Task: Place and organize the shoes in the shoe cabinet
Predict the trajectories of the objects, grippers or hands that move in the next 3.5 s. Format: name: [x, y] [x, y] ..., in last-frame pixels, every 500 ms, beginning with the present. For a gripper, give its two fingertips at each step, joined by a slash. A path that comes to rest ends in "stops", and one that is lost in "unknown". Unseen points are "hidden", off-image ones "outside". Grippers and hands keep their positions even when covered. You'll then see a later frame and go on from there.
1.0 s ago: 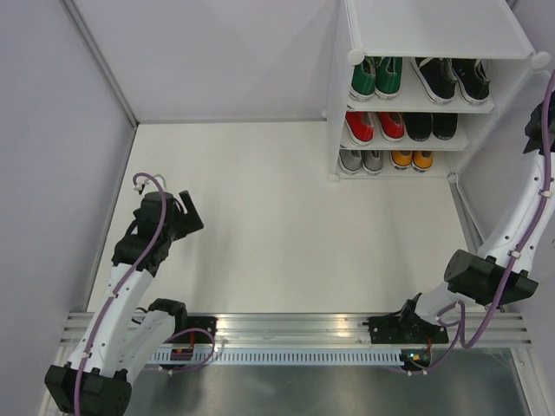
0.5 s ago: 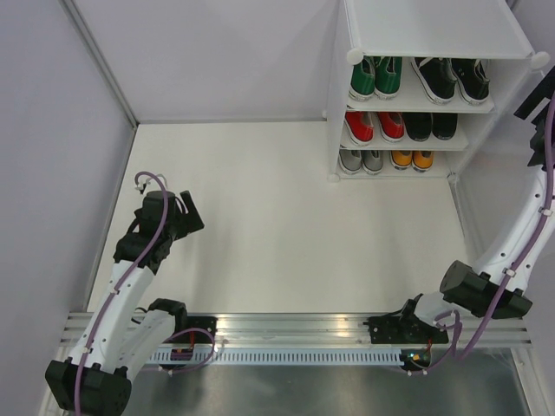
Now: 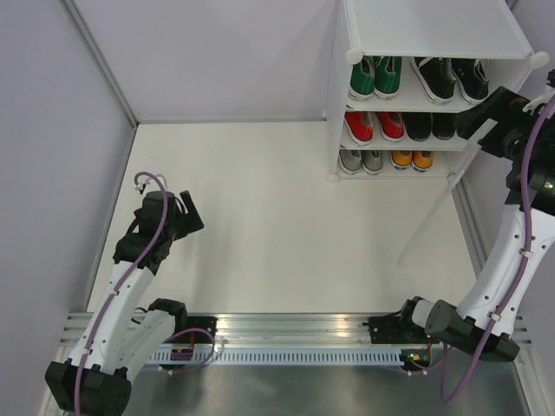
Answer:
translucent cabinet door: [460, 170] [441, 146] [422, 122] stops
robot's left gripper: [167, 228]/[196, 217] [167, 227]/[196, 216] [167, 227]/[196, 216] [166, 226]/[195, 215] [162, 223]/[192, 213] [123, 231]/[154, 222] [110, 247]/[141, 238] [112, 248]/[142, 238]
robot's right gripper: [457, 115]/[488, 130] [399, 99]/[418, 105] [359, 82]/[375, 84] [359, 81]/[379, 81] [394, 128]/[425, 130] [437, 191]/[477, 195] [436, 194]/[475, 200] [437, 197]/[475, 203]

